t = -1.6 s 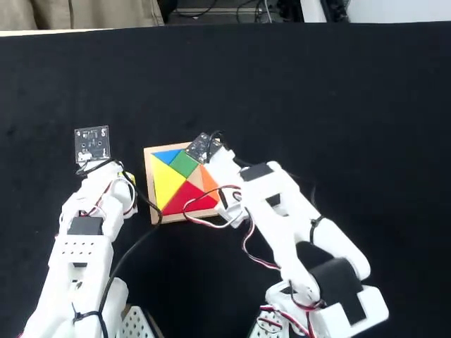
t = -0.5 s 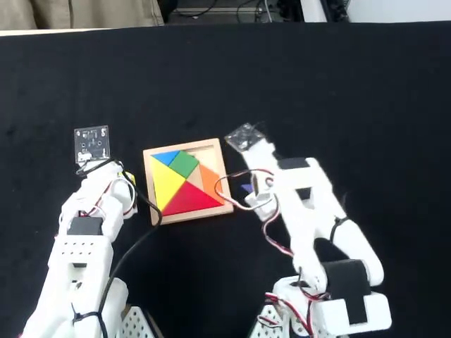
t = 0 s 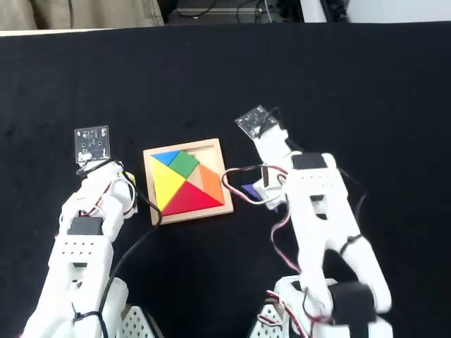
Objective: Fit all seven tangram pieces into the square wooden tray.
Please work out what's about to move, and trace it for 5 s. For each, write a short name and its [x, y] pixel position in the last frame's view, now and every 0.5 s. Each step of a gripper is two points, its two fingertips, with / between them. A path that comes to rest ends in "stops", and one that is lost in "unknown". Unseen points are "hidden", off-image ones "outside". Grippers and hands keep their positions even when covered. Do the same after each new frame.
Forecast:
purple triangle piece: [264, 193] [264, 193] [264, 193] [264, 193] [264, 193] [264, 193] hidden hidden [264, 193] [263, 193] [259, 184]
right gripper: [262, 188]/[276, 175] [261, 191]/[274, 178] [259, 195]/[273, 181] [257, 198]/[272, 183] [252, 192]/[267, 177] [246, 184]/[261, 170] [250, 198]/[265, 184] [254, 200]/[269, 186] [256, 200]/[269, 186] [256, 199]/[269, 185] [253, 188]/[265, 174]

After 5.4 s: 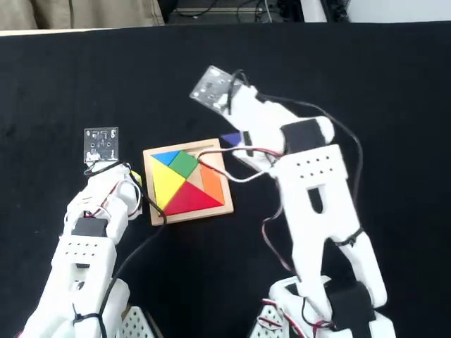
purple triangle piece: [245, 143] [228, 146] [211, 149] [204, 156] stops
right gripper: [240, 147]/[252, 134] [223, 151]/[234, 137] [205, 154]/[216, 141] [198, 161]/[209, 148] [199, 161]/[210, 148] [199, 161]/[211, 147] [200, 158]/[212, 144] [204, 146]/[214, 134] [203, 153]/[209, 146] [201, 156]/[206, 150] [195, 143]/[200, 139]

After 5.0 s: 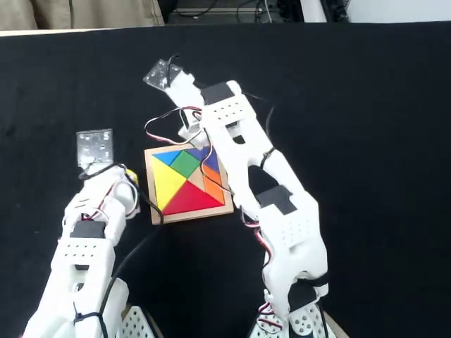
left gripper: [122, 185]/[128, 184] [118, 180]/[124, 178] [118, 180]/[124, 178] [118, 176]/[124, 174] [117, 172]/[122, 171] [64, 137]/[72, 135] [9, 188]/[19, 185] [26, 248]/[36, 246] [69, 222]/[76, 220] [93, 219]/[100, 218] [108, 221]/[115, 221]
right gripper: [195, 143]/[200, 139] [202, 150]/[207, 146] [205, 137]/[210, 132] [219, 105]/[224, 102] [282, 90]/[290, 86] [339, 137]/[348, 134] [365, 219]/[375, 219] [359, 254]/[367, 254] [329, 224]/[337, 224] [290, 211]/[297, 210] [269, 210]/[275, 208]

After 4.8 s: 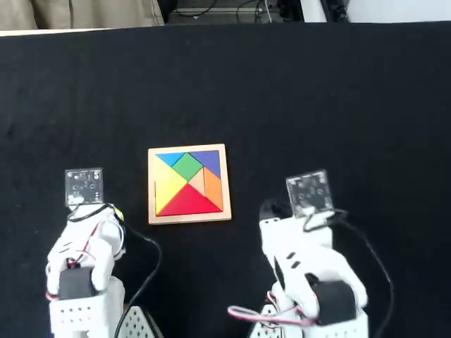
left gripper: [108, 218]/[114, 217] [109, 227]/[116, 226] [111, 234]/[117, 234] [111, 234]/[117, 234] [111, 234]/[148, 230] [112, 235]/[173, 221] [115, 235]/[178, 209] [117, 236]/[184, 197] [113, 236]/[173, 202] [108, 237]/[157, 211] [102, 237]/[142, 220]
right gripper: [267, 204]/[273, 201] [272, 220]/[279, 219] [276, 233]/[283, 232] [276, 232]/[283, 231] [276, 231]/[283, 230] [276, 232]/[282, 231] stops

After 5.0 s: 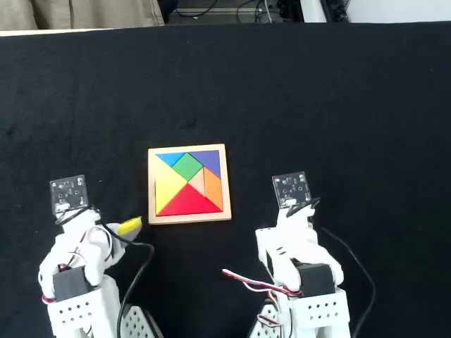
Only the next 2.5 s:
left gripper: [102, 237]/[142, 220] [106, 236]/[133, 225] [110, 235]/[124, 231] [113, 234]/[119, 234] stops

